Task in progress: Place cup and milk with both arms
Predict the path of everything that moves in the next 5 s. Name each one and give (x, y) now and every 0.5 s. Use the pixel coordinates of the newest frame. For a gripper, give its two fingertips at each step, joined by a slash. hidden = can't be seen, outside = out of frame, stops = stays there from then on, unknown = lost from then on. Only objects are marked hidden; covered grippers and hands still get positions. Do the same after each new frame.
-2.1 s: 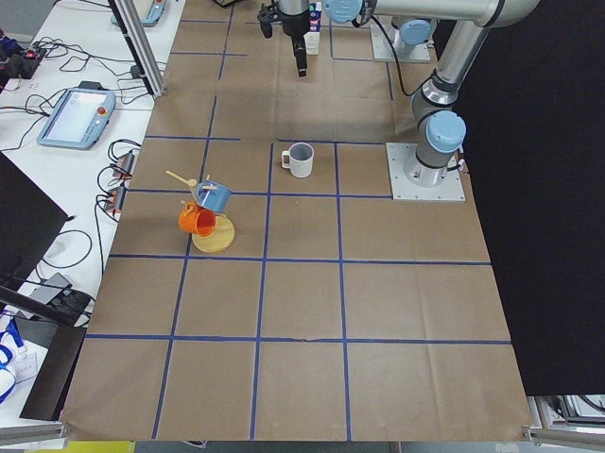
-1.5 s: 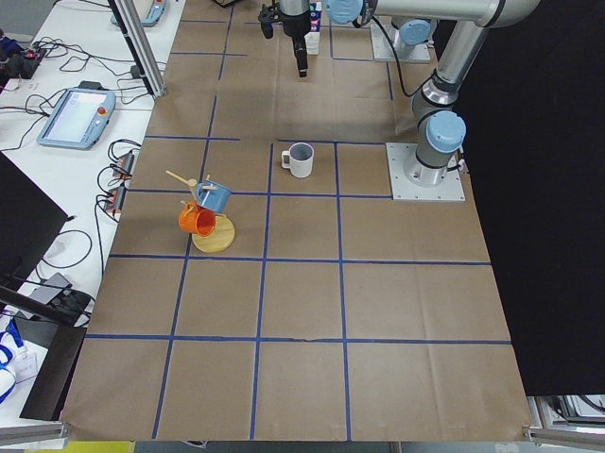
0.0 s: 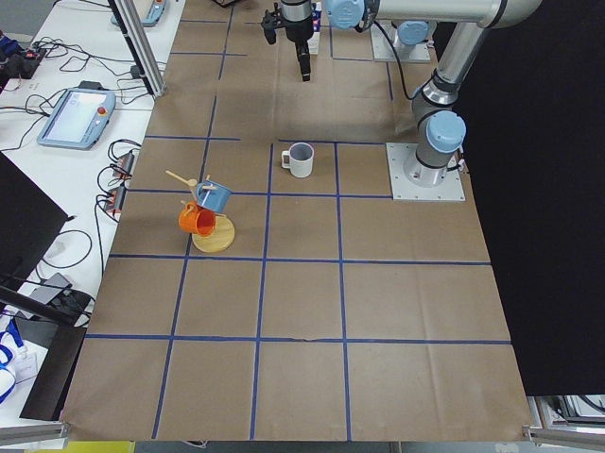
white mug: (300, 160) (300, 160) (300, 160) (300, 160) (300, 160) (298, 158) (283, 140) (263, 114) (255, 104) (248, 94) (245, 92)
right gripper: (306, 81)/(306, 73) (302, 116)/(302, 107) (299, 150)/(299, 139) (300, 158)/(300, 147) (300, 166)/(300, 154) (299, 166)/(299, 157) (284, 146)/(284, 138) (264, 119)/(264, 111) (256, 108)/(256, 101) (248, 97)/(248, 91) (245, 97)/(245, 89)

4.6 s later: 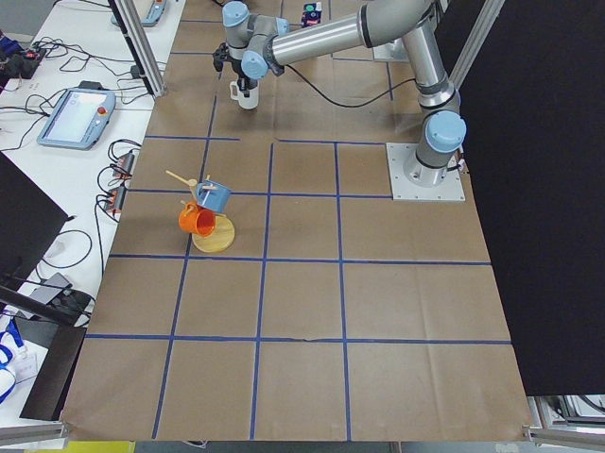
blue and white milk carton: (311, 29) (311, 29) (311, 29) (311, 29) (311, 29) (311, 29) (311, 29) (311, 29) (311, 29) (305, 22) (300, 15)
right gripper: (247, 96)/(247, 90) (245, 97)/(245, 89) (245, 93)/(245, 84) (249, 80)/(249, 71) (294, 61)/(294, 53) (326, 65)/(326, 57) (326, 69)/(326, 62) (318, 72)/(318, 64) (309, 75)/(309, 67) (311, 73)/(311, 65) (313, 71)/(313, 64)

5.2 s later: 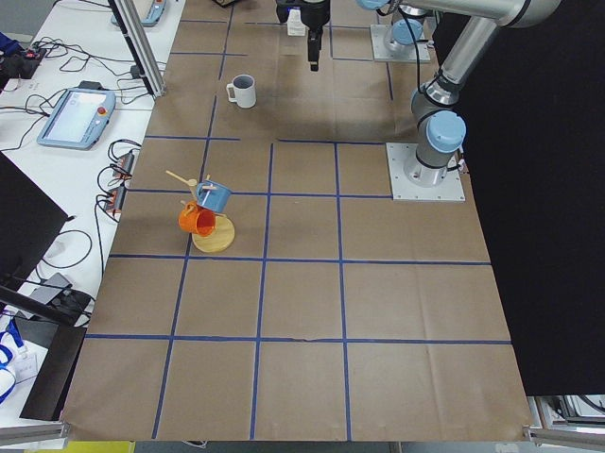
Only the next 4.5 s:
blue and white milk carton: (297, 11) (277, 18) (256, 24) (241, 32) (240, 45) (239, 57) stops
left gripper: outside outside outside (234, 18)/(239, 10) (232, 33)/(238, 25) (230, 47)/(237, 39) (235, 37)/(238, 29) (242, 21)/(240, 13) outside outside

